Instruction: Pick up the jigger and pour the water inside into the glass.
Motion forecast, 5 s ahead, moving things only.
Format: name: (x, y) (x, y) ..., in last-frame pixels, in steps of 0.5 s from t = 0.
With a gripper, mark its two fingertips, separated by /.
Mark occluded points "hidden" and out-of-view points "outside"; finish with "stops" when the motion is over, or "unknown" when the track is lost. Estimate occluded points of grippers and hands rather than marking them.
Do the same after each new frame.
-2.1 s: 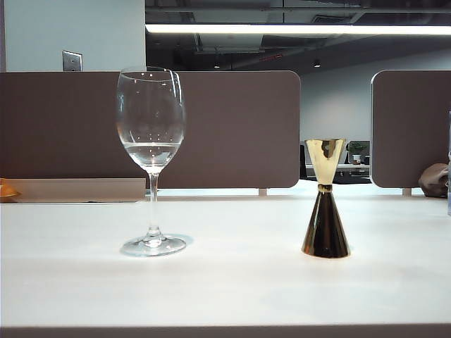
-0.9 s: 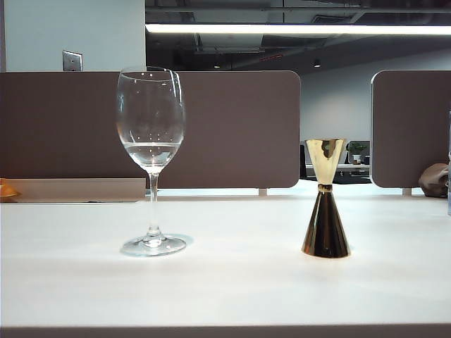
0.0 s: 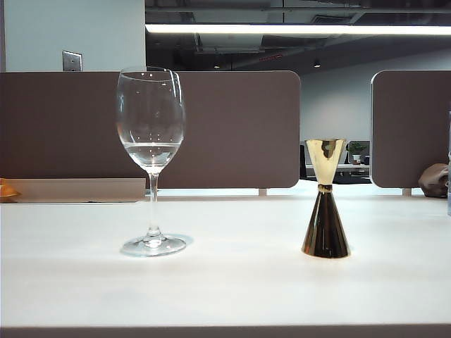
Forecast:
gold double-cone jigger: (326, 199) (326, 199) (326, 199) (326, 199) (326, 199) (326, 199) (326, 199) (326, 199) (322, 186) (319, 173) (304, 115)
robot's right gripper: outside outside (439, 119)/(442, 120) (352, 166)/(360, 168) (327, 186)/(349, 188) (315, 195)/(337, 197) (306, 194)/(328, 195) (303, 196)/(323, 197) (306, 191)/(317, 191) (304, 176)/(312, 176) (288, 119)/(296, 119)

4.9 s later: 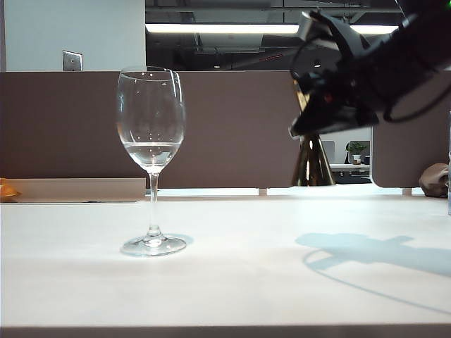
gold double-cone jigger: (311, 133) (278, 51) (241, 45) (228, 66) (228, 66) (227, 69) (220, 87) (219, 88) (214, 83) (206, 82) (207, 82)
robot's right gripper: (294, 135)/(301, 135) (262, 53)/(269, 55) (223, 43)/(230, 44) (212, 70)/(219, 70) (213, 69)/(219, 69) (213, 69)/(220, 69) (208, 100)/(215, 99) (199, 91)/(205, 90) (199, 92)/(204, 90) (190, 92)/(196, 90) (192, 92)/(197, 89)

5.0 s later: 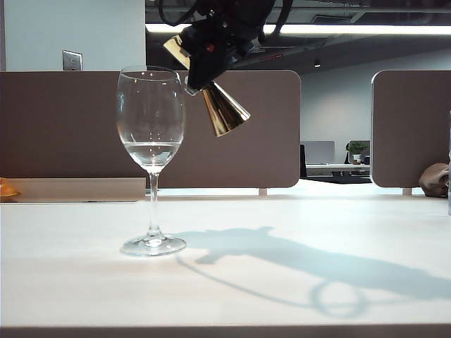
gold double-cone jigger: (206, 82) (208, 81) (204, 66) (207, 68) (208, 66) (201, 50) (199, 42) (198, 37) (222, 36) (292, 43) (311, 81)
robot's right gripper: (191, 92)/(196, 89) (194, 92)/(197, 88) (191, 76)/(194, 71) (194, 81)/(196, 75) (198, 81)/(198, 75) (192, 64)/(190, 57) (190, 58)/(188, 50) (189, 55)/(187, 47) (201, 30)/(205, 25) (274, 43)/(282, 41) (299, 86)/(307, 87)

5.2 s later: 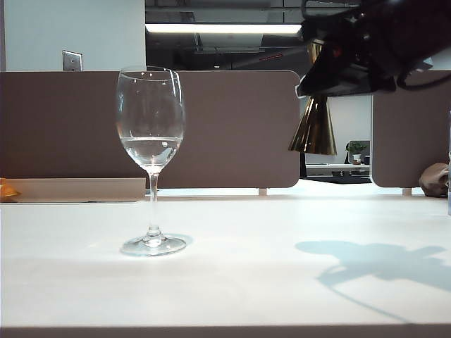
gold double-cone jigger: (317, 95) (321, 146) (315, 182) (303, 193) (301, 197) stops
robot's right gripper: (300, 92)/(309, 93) (304, 140)/(312, 141) (299, 183)/(307, 183) (284, 190)/(297, 191) (281, 192)/(299, 192) (277, 189)/(305, 190) (296, 186)/(332, 187) (348, 116)/(350, 116) (391, 91)/(393, 91) (448, 106)/(450, 106) outside

